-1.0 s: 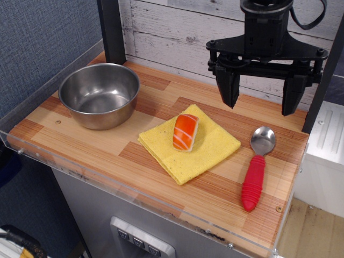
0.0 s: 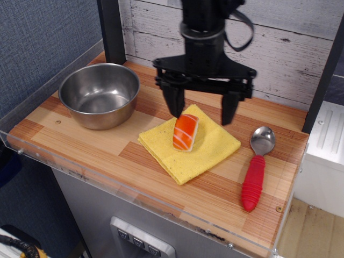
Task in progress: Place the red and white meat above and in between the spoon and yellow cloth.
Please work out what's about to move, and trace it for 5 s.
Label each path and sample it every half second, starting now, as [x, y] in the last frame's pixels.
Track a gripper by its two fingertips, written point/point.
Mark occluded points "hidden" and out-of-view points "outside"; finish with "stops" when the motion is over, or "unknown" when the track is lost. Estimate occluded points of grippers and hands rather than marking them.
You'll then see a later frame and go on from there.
salmon sushi piece: [185, 133] [185, 133] [185, 133] [187, 136] [189, 135] [198, 120] [223, 104] [234, 109] [245, 113] stops
black robot gripper: [177, 117]/[226, 125] [165, 123]/[210, 131] [165, 139]/[206, 144] [171, 144]/[203, 149] [176, 145]/[204, 148] [185, 132]/[212, 135] [210, 115]/[238, 117] [221, 119]/[248, 121] [232, 123]/[259, 125] [225, 125]/[260, 125] [220, 129]/[261, 129]

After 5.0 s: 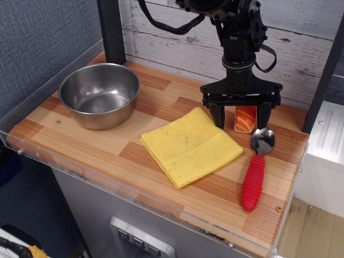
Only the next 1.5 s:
black robot gripper: [220, 129]/[261, 129] [226, 96]/[271, 93] [229, 76]/[279, 73] [230, 77]/[279, 73]

